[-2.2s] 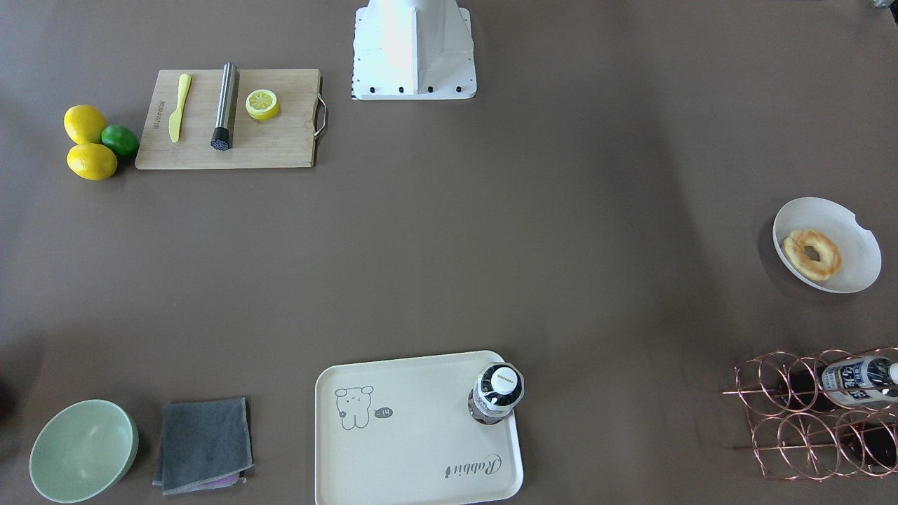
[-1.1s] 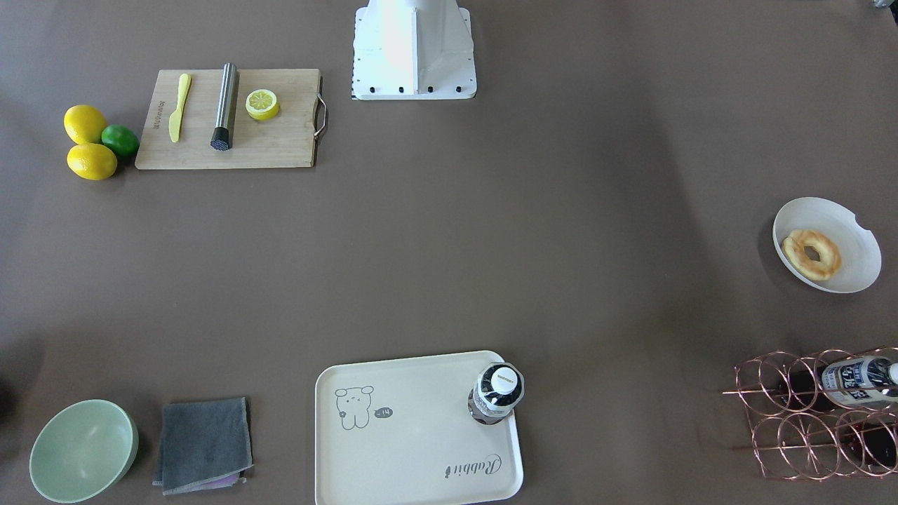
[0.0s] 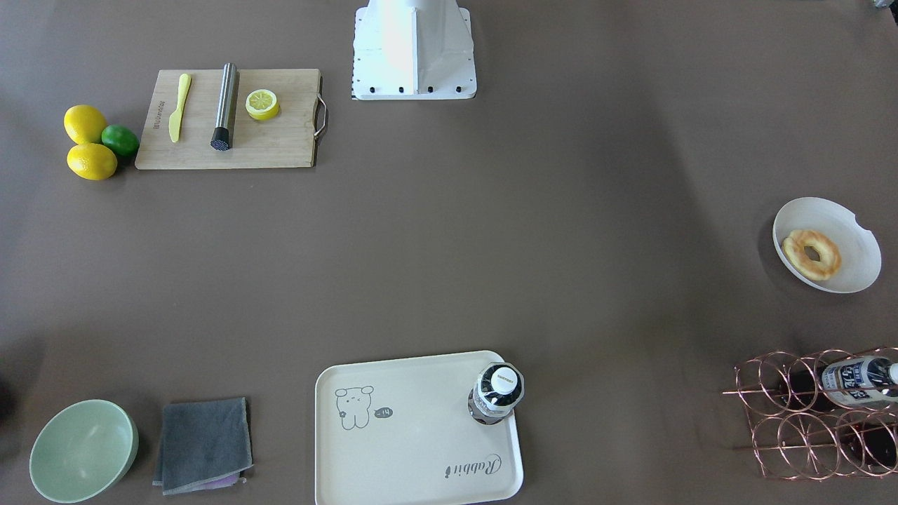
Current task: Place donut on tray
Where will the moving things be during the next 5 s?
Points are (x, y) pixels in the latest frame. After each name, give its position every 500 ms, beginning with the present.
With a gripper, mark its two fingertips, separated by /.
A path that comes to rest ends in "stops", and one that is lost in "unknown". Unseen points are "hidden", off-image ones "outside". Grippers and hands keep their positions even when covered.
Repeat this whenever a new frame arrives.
robot's left gripper: outside outside outside outside/(897, 218) (897, 257)/(854, 246) (889, 259)/(847, 248) (891, 257)/(850, 245) outside/(861, 244) (894, 260)/(867, 254) (888, 260)/(870, 256) (882, 259)/(866, 256)

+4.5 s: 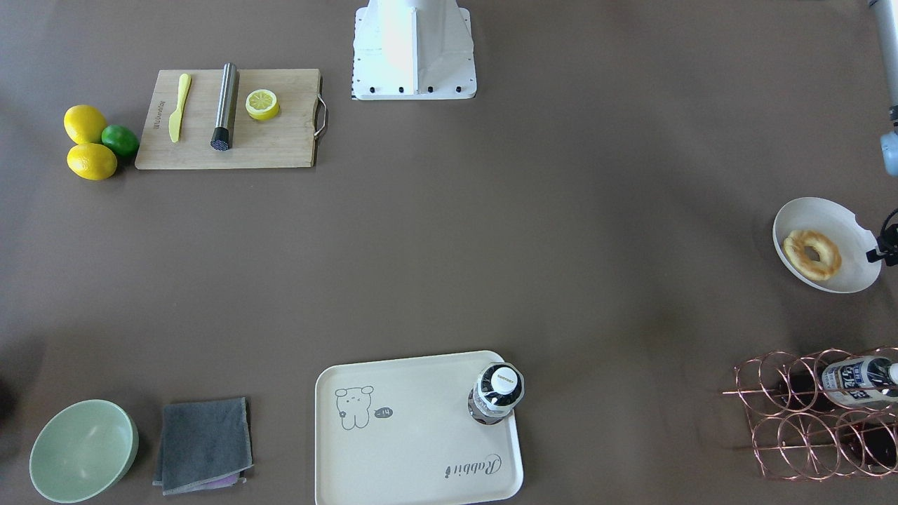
white bowl: (826, 244) (822, 246) (818, 248) (814, 250) (806, 245) (757, 235) (682, 223) (588, 216) (486, 213) (400, 209) (375, 202)
golden donut: (812, 254) (809, 256) (805, 259) (801, 261) (795, 258) (748, 250) (675, 238) (584, 232) (485, 229) (401, 226) (377, 219)
robot's left gripper: (887, 260)/(870, 256) (881, 259)/(866, 256) (878, 258)/(867, 256) (866, 255)/(865, 255) (858, 249)/(857, 249) (823, 232)/(823, 231) (739, 216)/(738, 216) (646, 204)/(645, 204) (525, 193)/(524, 193) (458, 186)/(457, 186) (438, 179)/(437, 179)
robot's right gripper: outside outside outside outside outside outside (0, 217)/outside (172, 232)/(125, 228) (291, 203)/(245, 202) (320, 180)/(276, 180) (331, 179)/(293, 175)

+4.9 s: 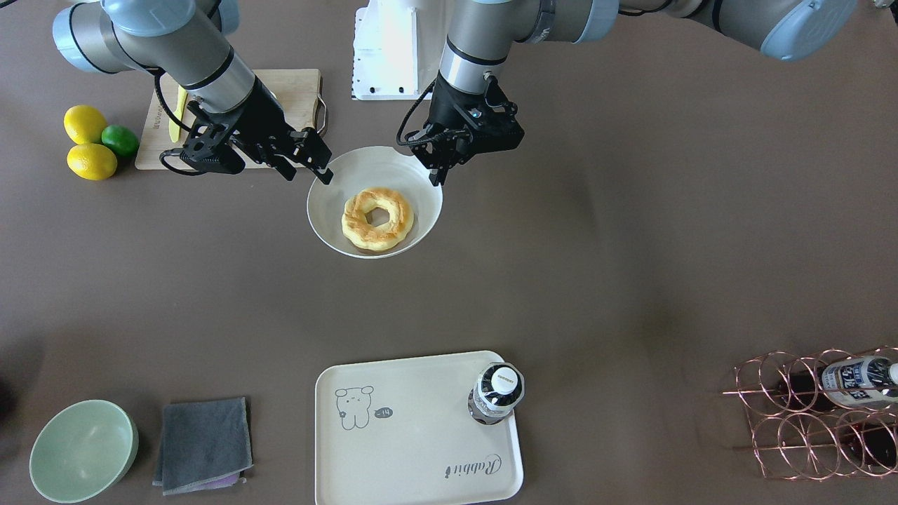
white bowl: (375, 202) (375, 199) (375, 197) (371, 201) (356, 223) (351, 270) (365, 363) (379, 423) (394, 433) (401, 439) (401, 439)
golden donut: (377, 219) (377, 217) (376, 216) (375, 219) (369, 237) (368, 280) (379, 377) (392, 439) (408, 451) (415, 457) (415, 457)
robot's left gripper: (439, 179)/(438, 179) (436, 177)/(435, 177) (433, 174)/(432, 174) (448, 167)/(438, 168) (525, 161)/(479, 157) (605, 172)/(553, 165) (640, 179)/(590, 170) (645, 178)/(595, 169) (645, 178)/(594, 170) (644, 180)/(593, 171) (664, 182)/(613, 172)
robot's right gripper: (330, 179)/(292, 176) (331, 179)/(313, 175) (325, 176)/(324, 176) (327, 172)/(326, 172) (324, 175)/(323, 175) (304, 229)/(303, 229) (332, 318)/(331, 317) (361, 375)/(360, 374) (368, 389)/(367, 387) (383, 387)/(362, 363) (309, 358)/(276, 328)

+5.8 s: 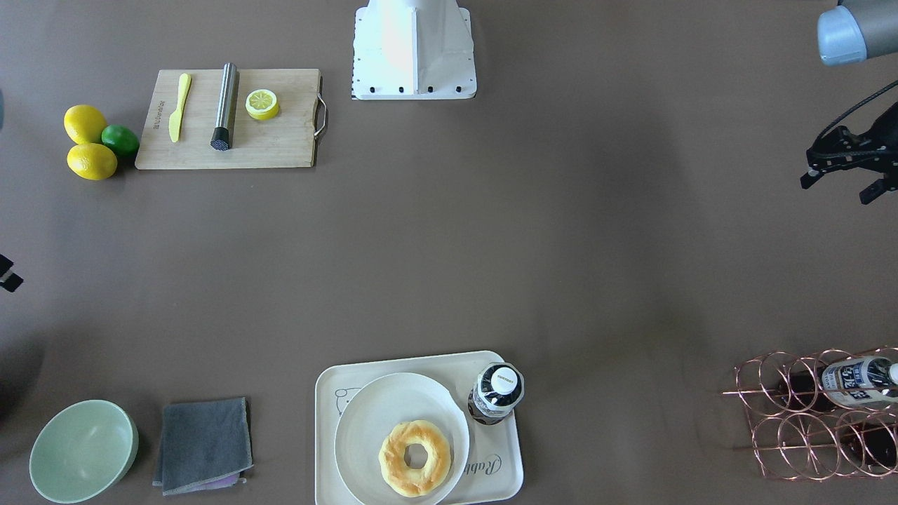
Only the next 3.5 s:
robot's left gripper: (860, 200)/(805, 185) outside/(897, 182) outside outside outside stops
robot's right gripper: (19, 286)/outside outside outside stops

